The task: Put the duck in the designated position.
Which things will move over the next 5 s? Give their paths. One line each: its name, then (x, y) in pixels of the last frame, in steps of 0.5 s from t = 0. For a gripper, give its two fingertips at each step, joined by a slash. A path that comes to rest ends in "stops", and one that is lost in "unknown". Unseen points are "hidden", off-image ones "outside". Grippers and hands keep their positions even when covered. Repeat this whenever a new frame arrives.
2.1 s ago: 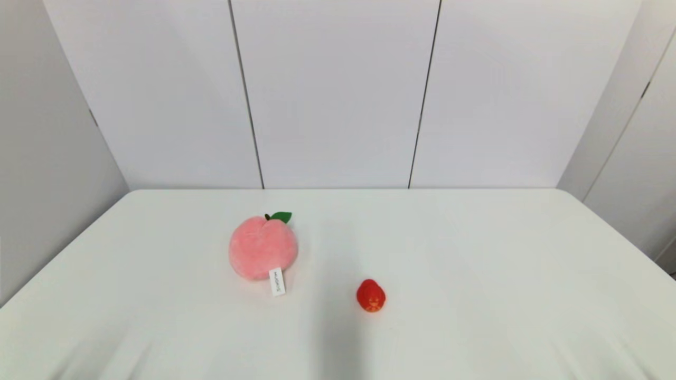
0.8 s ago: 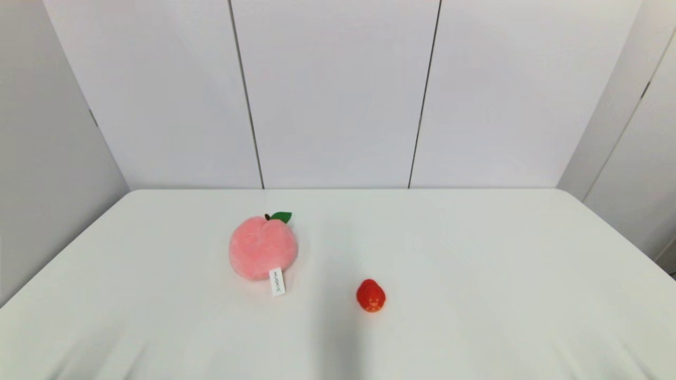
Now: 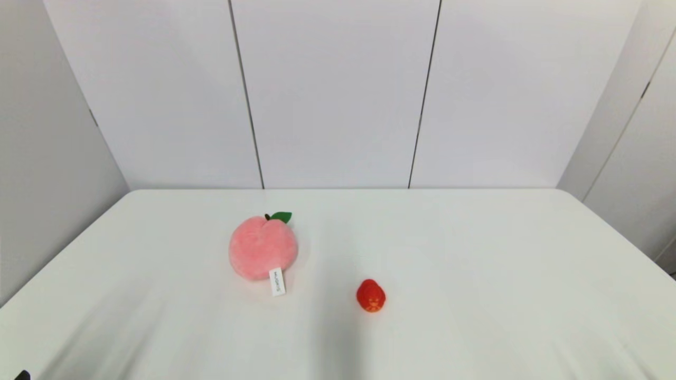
robot's left gripper: outside/(23, 372) outside/(29, 279) (54, 85)/(130, 124) (138, 83)/(207, 132) (161, 96)/(227, 155) (232, 108)/(287, 180) (337, 175)/(387, 242) (362, 202)/(417, 243) (346, 244)/(388, 289) (358, 256)/(392, 308) (360, 271)/(390, 324)

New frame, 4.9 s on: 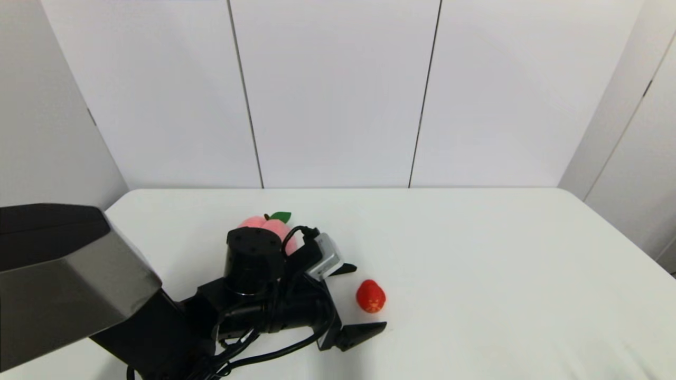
red rubber duck: (371, 296) (371, 296) (371, 296) (371, 296) (371, 295) (368, 282) (332, 243) (268, 188) (230, 194) (193, 204) (156, 213)
robot's left gripper: (360, 269)/(390, 322) (362, 275)/(392, 325) (368, 269)/(397, 317) (367, 272)/(396, 319) (374, 283)/(387, 305) (374, 276)/(386, 296) (354, 239)/(369, 256) (269, 177)/(287, 188) (177, 157)/(197, 164) (150, 175)/(170, 180) (154, 206)/(172, 210)

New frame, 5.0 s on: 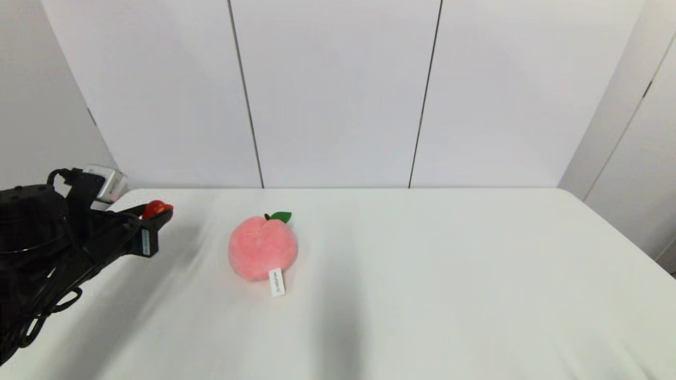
red rubber duck: (156, 213) (166, 222) (175, 231) (183, 239) stops
robot's left gripper: (154, 206)/(172, 210) (167, 219)/(184, 223) (177, 227)/(192, 230) (176, 229)/(199, 234) (172, 215)/(208, 224) (146, 183)/(192, 193) (89, 159)/(152, 172) (32, 208)/(107, 227) outside/(65, 327) outside outside

